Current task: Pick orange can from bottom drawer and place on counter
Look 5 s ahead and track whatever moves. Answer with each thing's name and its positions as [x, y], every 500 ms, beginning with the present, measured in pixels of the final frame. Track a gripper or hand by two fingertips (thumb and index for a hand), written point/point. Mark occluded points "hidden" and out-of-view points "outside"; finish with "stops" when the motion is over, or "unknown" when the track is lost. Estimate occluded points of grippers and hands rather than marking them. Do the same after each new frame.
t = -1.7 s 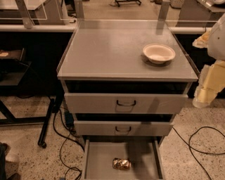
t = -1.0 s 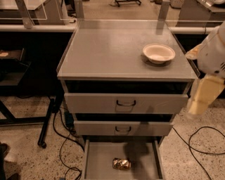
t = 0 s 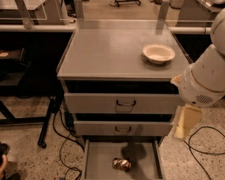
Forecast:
robot gripper: [178, 140]/[171, 82] [171, 157]/[166, 104] [168, 165]/[164, 113] [162, 169]/[159, 118] [154, 173]/[151, 125] [151, 176]/[149, 129] [150, 178]/[148, 133] [147, 179]/[146, 138] [145, 179]/[143, 140] [142, 179]/[141, 143] [138, 179]/[139, 146]
human hand: [4, 155]/[0, 158] outside outside [9, 153]/[1, 157] [10, 157]/[1, 161] [13, 161]/[3, 165] outside outside outside outside outside

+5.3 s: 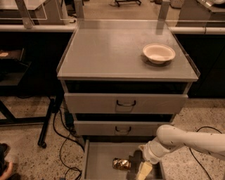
robot gripper: [138, 179]/[139, 147] [136, 179]/[140, 147] [135, 178]/[141, 148] [135, 177]/[141, 149] [135, 175]/[141, 150] [134, 176]/[141, 151] [134, 176]/[140, 152] [133, 177]/[138, 152] [131, 178]/[136, 153] [128, 177]/[133, 152] [125, 176]/[129, 151]
human hand: [11, 162]/[1, 166] outside outside outside [17, 159]/[5, 163] outside outside outside outside [2, 151]/[0, 156] [4, 153]/[0, 156]

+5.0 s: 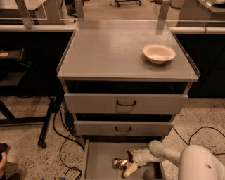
crushed orange can: [122, 164] [122, 164] [122, 164] [122, 164] [121, 165] [122, 164] [123, 164] [128, 161] [131, 162] [135, 163] [141, 165]
robot gripper: [125, 176]/[129, 151] [124, 176]/[129, 152] [123, 175]/[127, 153] [123, 173]/[126, 156] [123, 168]/[124, 159] [124, 168]/[125, 159] [125, 167]/[127, 159] [130, 165]/[131, 156] [133, 166]/[134, 157] [136, 167]/[138, 158] [142, 169]/[144, 159]
human hand: [4, 153]/[0, 156] [5, 153]/[0, 157] [3, 156]/[0, 161] [0, 160]/[0, 165] outside outside outside outside outside outside outside

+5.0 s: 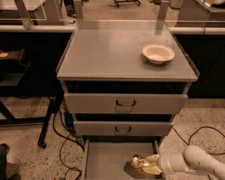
crushed orange can: [141, 165] [140, 164] [131, 160] [125, 157] [125, 155] [126, 141] [128, 129] [132, 117] [136, 104] [140, 92] [146, 79]
robot gripper: [142, 169]/[144, 159] [141, 168]/[143, 158] [133, 164]/[134, 154] [127, 161]/[128, 151] [128, 159]/[129, 149] [128, 145]/[129, 135] [130, 134]/[131, 123] [134, 122]/[136, 111] [137, 110]/[140, 99] [142, 98]/[144, 86] [147, 86]/[151, 72]

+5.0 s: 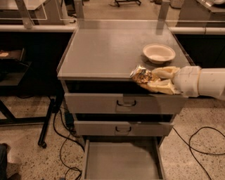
crushed orange can: [146, 79] [150, 68] [145, 57] [133, 46] [126, 41] [119, 39] [114, 44] [112, 54] [110, 62] stops
robot gripper: [147, 86]/[151, 72] [151, 76]/[155, 62] [146, 64]/[149, 50] [135, 52]/[139, 39] [128, 46]/[132, 33] [121, 44]/[124, 31] [116, 47]/[118, 36] [115, 56]/[116, 45] [112, 63]/[112, 52] stops

